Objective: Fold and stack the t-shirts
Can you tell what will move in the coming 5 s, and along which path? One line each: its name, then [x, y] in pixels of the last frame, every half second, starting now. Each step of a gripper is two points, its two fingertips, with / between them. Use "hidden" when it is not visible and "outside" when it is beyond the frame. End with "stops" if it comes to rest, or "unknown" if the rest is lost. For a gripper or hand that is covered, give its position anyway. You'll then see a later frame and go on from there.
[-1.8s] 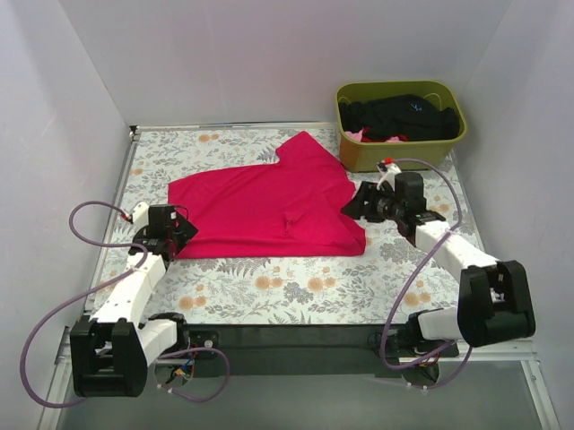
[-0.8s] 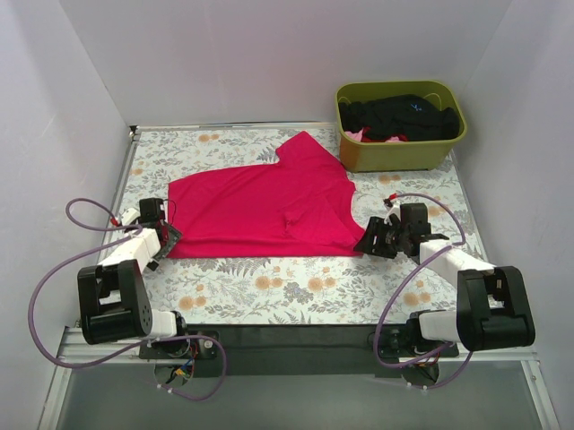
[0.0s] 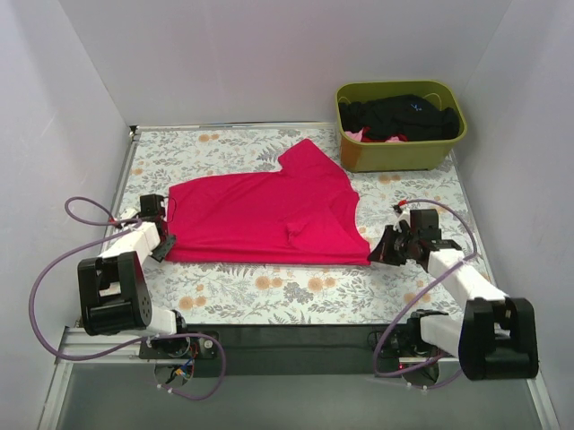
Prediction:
robot's left gripper: [160, 258]/[166, 250] [153, 266]/[172, 240] [225, 267]/[249, 256] [243, 272]/[261, 266] [244, 269]/[260, 264] [247, 265]/[262, 261] [248, 266]/[264, 261] [246, 266]/[266, 260] [245, 266]/[264, 260] [243, 267]/[263, 261] [232, 279]/[262, 270]
robot's right gripper: [369, 258]/[370, 258] [346, 232]/[352, 230] [294, 225]/[300, 219] [283, 232]/[289, 226] [288, 227]/[289, 225] [288, 226]/[290, 225] [291, 220]/[295, 217] [325, 235]/[337, 230] [349, 265]/[358, 264] [357, 273]/[359, 273] [366, 271]/[372, 272]

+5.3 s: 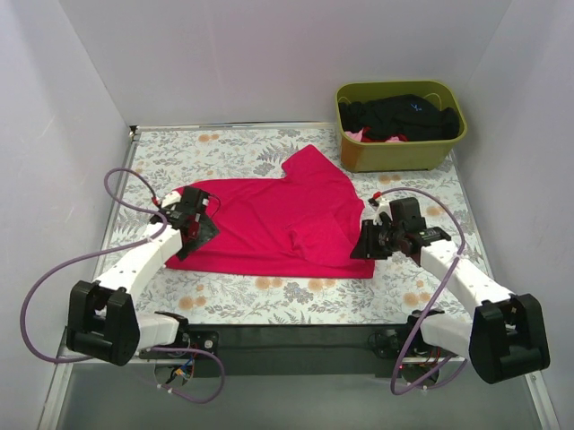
red t-shirt: [274, 223] [274, 223] [274, 223] [276, 225] [281, 230] [291, 243] [289, 247] [288, 252] stops
robot's left gripper: [189, 253]/[209, 237] [161, 259]/[176, 243] [153, 271]/[171, 248] [159, 250]/[185, 226] [165, 253]/[191, 229] [184, 250]/[206, 231] [196, 245]/[213, 232] [186, 265]/[201, 248] [172, 244]/[196, 223] [178, 227]/[197, 216] [178, 225]/[197, 215]
robot's right gripper: [350, 255]/[356, 255] [349, 268]/[354, 269] [358, 260]/[365, 260] [312, 256]/[324, 250] [329, 282]/[342, 275] [346, 268]/[359, 265] [364, 240]/[374, 241] [373, 260]/[384, 263] [376, 229]/[388, 231] [372, 216]/[384, 217] [367, 216]/[377, 217]

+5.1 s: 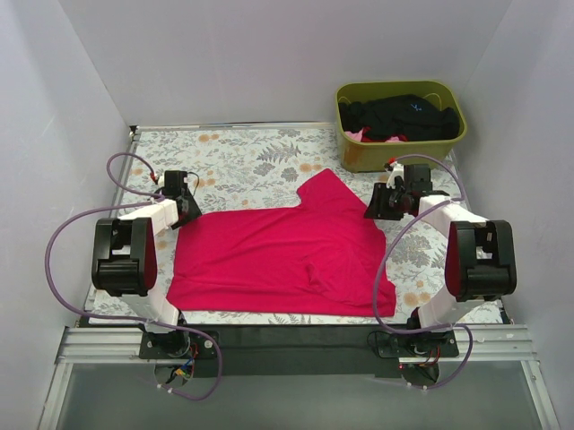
robot's left gripper: [181, 223]/[194, 216] [180, 214]/[188, 209] [169, 226]/[188, 212] [174, 221]/[190, 211] [179, 217]/[188, 211] [184, 213]/[187, 212] [184, 214]/[186, 212] [177, 216]/[179, 214] [178, 214]/[181, 213] [170, 207]/[173, 205] [166, 211]/[168, 209]
robot's right gripper: [364, 216]/[375, 216] [362, 216]/[372, 216] [363, 213]/[373, 213] [363, 211]/[372, 211] [362, 210]/[371, 210] [362, 210]/[364, 210] [364, 201]/[364, 201] [369, 198]/[370, 198] [368, 198]/[369, 198] [372, 201]/[373, 201] [373, 208]/[374, 208]

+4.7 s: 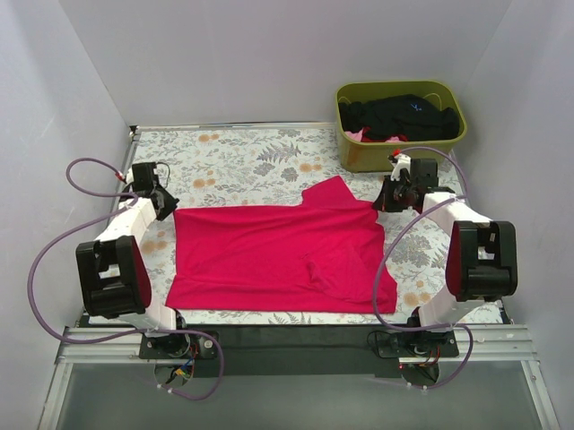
red t-shirt: [285, 254] [285, 259] [286, 263] [288, 267] [289, 269] [289, 270] [289, 270] [289, 270] [289, 270] [289, 268] [286, 272]
robot's left gripper: [170, 210]/[172, 208] [165, 215]/[167, 213] [164, 223]/[166, 220] [163, 240]/[165, 238] [160, 263]/[176, 238] [209, 223]/[230, 206] [278, 216]/[296, 209] [292, 221]/[307, 216] [303, 225]/[308, 224] [301, 226]/[304, 225] [315, 250]/[318, 249]
robot's right gripper: [374, 206]/[374, 206] [374, 212]/[375, 212] [376, 223]/[377, 223] [379, 240]/[380, 240] [373, 243]/[384, 245] [349, 217]/[358, 215] [342, 206]/[348, 204] [337, 206]/[344, 204] [335, 207]/[338, 207] [338, 201]/[338, 200] [344, 230]/[345, 230]

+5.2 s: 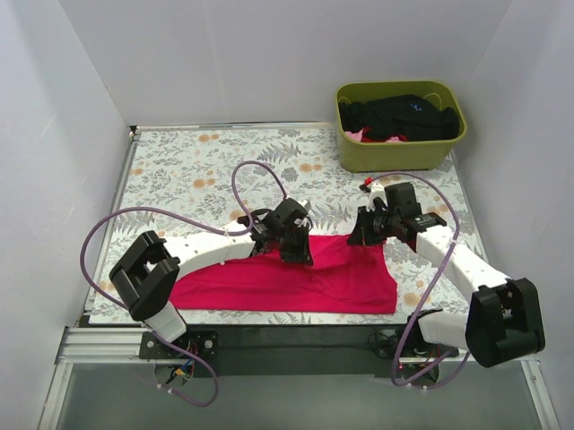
robot's left gripper: [311, 263]/[314, 263] [309, 282]/[315, 282] [275, 262]/[299, 257] [208, 242]/[225, 228] [195, 250]/[207, 235] [188, 244]/[205, 225] [180, 254]/[201, 235] [173, 263]/[190, 246] [173, 266]/[189, 251] [173, 265]/[188, 250] [174, 260]/[191, 241]
robot's right gripper: [348, 241]/[348, 241] [352, 279]/[354, 279] [357, 269]/[367, 269] [362, 229]/[369, 231] [376, 243]/[382, 246] [372, 232]/[378, 234] [296, 237]/[304, 230] [246, 252]/[252, 243] [237, 263]/[242, 254] [231, 274]/[234, 265] [230, 284]/[233, 275]

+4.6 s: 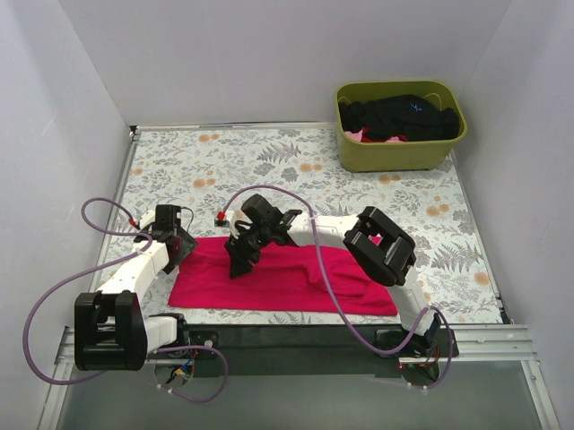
red t-shirt: [285, 274] [285, 274] [285, 274] [285, 274] [285, 274] [285, 275] [285, 276] [282, 267] [278, 255] [277, 250] [277, 249]
robot's left gripper: [173, 265]/[188, 250] [178, 260]/[195, 241] [181, 271]/[194, 256] [179, 280]/[188, 269] [181, 252]/[193, 238] [190, 267]/[198, 257] [184, 266]/[198, 248] [191, 255]/[207, 234] [196, 262]/[207, 242] [184, 274]/[191, 252] [187, 252]/[199, 226]
robot's right gripper: [230, 276]/[233, 268] [231, 288]/[234, 279] [234, 286]/[237, 277] [242, 280]/[246, 270] [247, 264]/[251, 257] [248, 269]/[250, 266] [262, 279]/[265, 275] [337, 251]/[350, 249] [339, 242]/[352, 244] [328, 203]/[341, 202] [348, 194]/[361, 194]

